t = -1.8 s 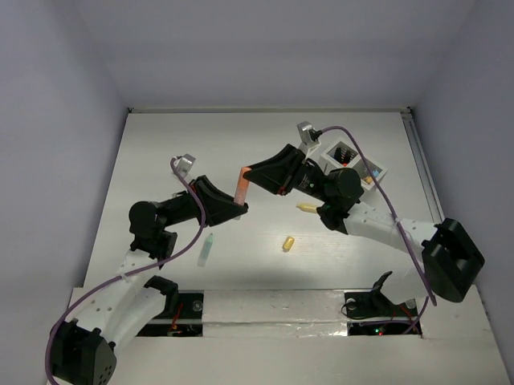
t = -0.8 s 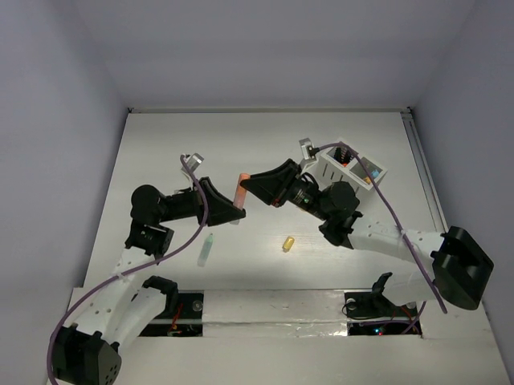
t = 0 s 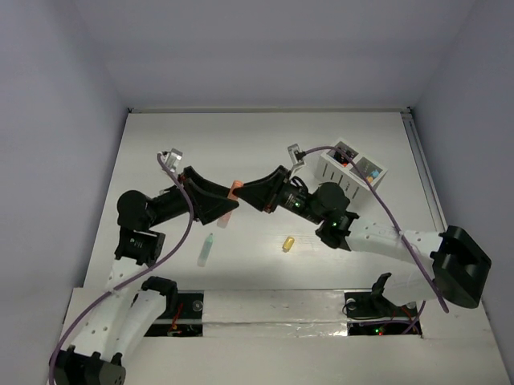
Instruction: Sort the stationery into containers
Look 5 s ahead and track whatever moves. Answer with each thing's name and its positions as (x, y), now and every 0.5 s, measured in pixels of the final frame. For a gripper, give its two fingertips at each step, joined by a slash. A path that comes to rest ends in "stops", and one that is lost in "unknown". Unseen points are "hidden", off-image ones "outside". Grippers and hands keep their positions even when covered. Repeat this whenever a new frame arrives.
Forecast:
orange highlighter: (230, 204) (297, 158) (355, 163) (364, 173) hidden (365, 175) stops
yellow highlighter: hidden (312, 209) (312, 209) (312, 209) (312, 209) (312, 209) (312, 209) (314, 210) (311, 207) (263, 198) (225, 190)
robot's left gripper: (234, 191)/(238, 201) (211, 189)/(231, 207) (213, 200)/(234, 219) (210, 199)/(232, 216) (203, 197)/(228, 211) (190, 194)/(217, 205) (191, 195)/(218, 206) (192, 195)/(218, 206) (197, 196)/(222, 207) (219, 196)/(235, 204) (218, 192)/(235, 197)
robot's right gripper: (233, 191)/(235, 189) (290, 142)/(293, 142) (381, 140)/(385, 143) (369, 147)/(383, 153) (314, 139)/(335, 142) (232, 181)/(248, 174) (302, 199)/(323, 189) (305, 215)/(318, 205) (305, 205)/(309, 202) (244, 191)/(249, 188) (219, 191)/(223, 189)

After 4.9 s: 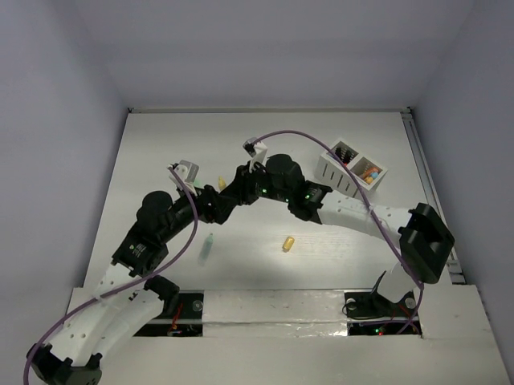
yellow highlighter: (224, 192) (227, 184) (229, 178) (228, 181) (226, 184) (225, 187) (225, 188) (220, 191) stops
robot's left gripper: (219, 193)/(237, 199) (214, 192)/(235, 197) (217, 191)/(235, 194) (221, 190)/(233, 192) (229, 189)/(234, 190) (229, 193)/(232, 194) (230, 196)/(233, 198) (226, 199)/(229, 201) stops
robot's right gripper: (219, 194)/(223, 192) (222, 179)/(227, 177) (225, 179)/(230, 176) (223, 183)/(227, 180) (220, 184)/(224, 181) (224, 187)/(231, 184) (266, 226)/(288, 221) (281, 243)/(299, 242) (280, 241)/(292, 239) (282, 239)/(291, 239) (285, 237)/(291, 236)

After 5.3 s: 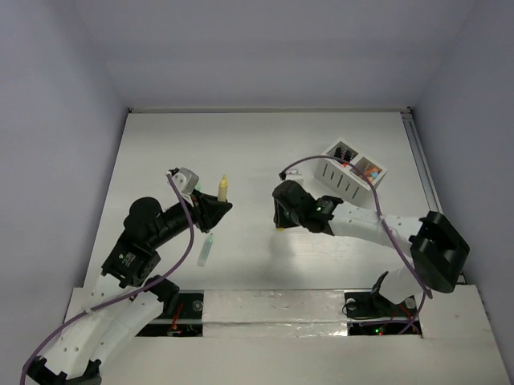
yellow highlighter: (222, 193) (224, 192) (224, 192) (224, 192) (223, 191) (222, 192) (222, 196) (221, 202) (220, 209) (220, 214) (234, 210)
yellow highlighter cap: (280, 225) (251, 152) (235, 150) (226, 161) (226, 164) (225, 169) (225, 177) (224, 185) (223, 192) (225, 198) (239, 195)
robot's left gripper: (228, 200)/(231, 203) (230, 200)/(233, 202) (229, 199)/(232, 201) (229, 198)/(232, 200) (228, 198)/(231, 200) (227, 197)/(230, 199) (225, 201)/(228, 202) (227, 205)/(230, 207) (224, 218)/(227, 219) (222, 222)/(225, 224) (222, 211)/(232, 216)
robot's right gripper: (276, 218)/(282, 217) (249, 142)/(256, 141) (232, 141)/(237, 139) (222, 152)/(227, 150) (222, 156)/(227, 154) (220, 163)/(225, 161) (220, 172)/(224, 170) (221, 178)/(226, 175) (217, 194)/(222, 192) (220, 199)/(224, 198) (225, 199)/(229, 198)

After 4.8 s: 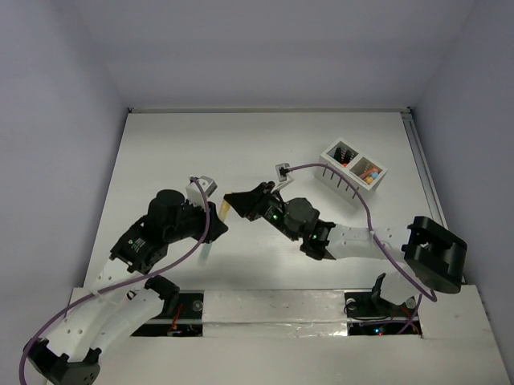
yellow highlighter: (222, 216) (259, 197) (356, 155) (365, 168) stops
yellow highlighter cap: (227, 201) (263, 181) (366, 144) hidden (372, 166) stops
green highlighter: (206, 250) (206, 250) (206, 250) (206, 250) (206, 250) (206, 250) (206, 250) (216, 247) (227, 243) (238, 234) (235, 186)
robot's left gripper: (223, 223)/(226, 225) (210, 190)/(235, 204) (208, 192)/(233, 208) (204, 192)/(229, 208) (202, 191)/(228, 206) (191, 187)/(220, 198) (176, 184)/(207, 190) (174, 184)/(205, 191) (167, 185)/(198, 189) (166, 187)/(196, 190) (199, 190)/(218, 195)
robot's right gripper: (224, 200)/(227, 199) (261, 173)/(267, 174) (372, 133)/(378, 137) (381, 143)/(388, 147) (367, 138)/(388, 147) (278, 183)/(281, 182) (207, 241)/(219, 235) (194, 246)/(205, 239) (199, 246)/(207, 239) (236, 227)/(241, 224) (225, 163)/(232, 161)

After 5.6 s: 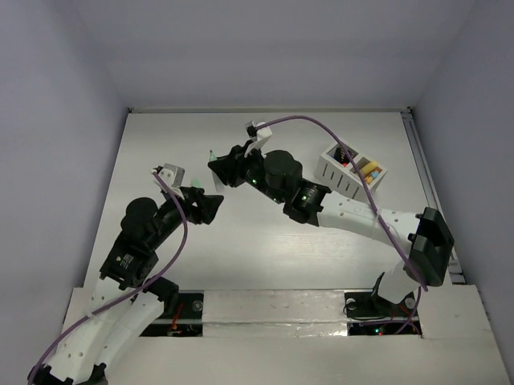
green highlighter: (216, 172) (203, 184) (196, 183) (189, 183) stops
robot's left gripper: (205, 189)/(221, 195) (209, 189)/(214, 191) (203, 189)/(206, 190) (192, 187)/(195, 187) stops
robot's right gripper: (209, 162)/(215, 159) (199, 179)/(204, 176) (203, 180)/(216, 173) (212, 168)/(212, 168) (191, 189)/(192, 189) (190, 194)/(191, 194) (200, 186)/(201, 186) (201, 180)/(211, 179) (193, 178)/(206, 176) (190, 183)/(201, 180) (196, 184)/(202, 181)

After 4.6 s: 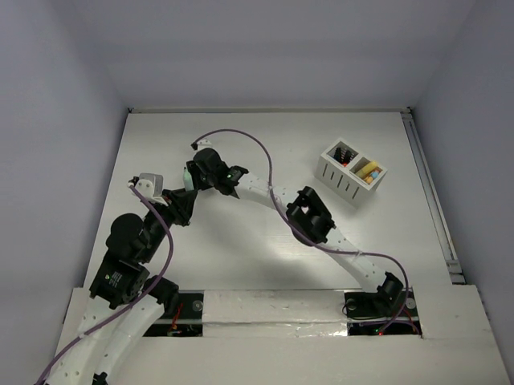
green highlighter: (189, 184) (190, 184) (193, 185) (203, 187) (225, 189) (243, 187) (243, 187) (243, 185) stops
green highlighter cap: hidden (198, 185) hidden hidden (247, 151) (244, 151) (246, 149) (244, 151) (241, 155) (240, 159) (243, 160)
robot's left gripper: (192, 189)/(195, 189) (193, 189)/(196, 190) (196, 190)/(199, 191) (202, 192)/(205, 192) (228, 192)/(230, 193) (246, 190)/(247, 191) (247, 189)/(248, 191) (247, 188)/(248, 190) (245, 187)/(246, 188) (244, 183)/(244, 185) (246, 182)/(246, 184)
robot's right gripper: (191, 184)/(201, 181) (202, 186)/(208, 184) (234, 203)/(239, 200) (248, 203)/(252, 201) (244, 149)/(248, 148) (242, 147)/(244, 145) (243, 145)/(245, 143) (242, 148)/(243, 146) (237, 152)/(238, 150) (236, 158)/(236, 155) (240, 160)/(240, 157)

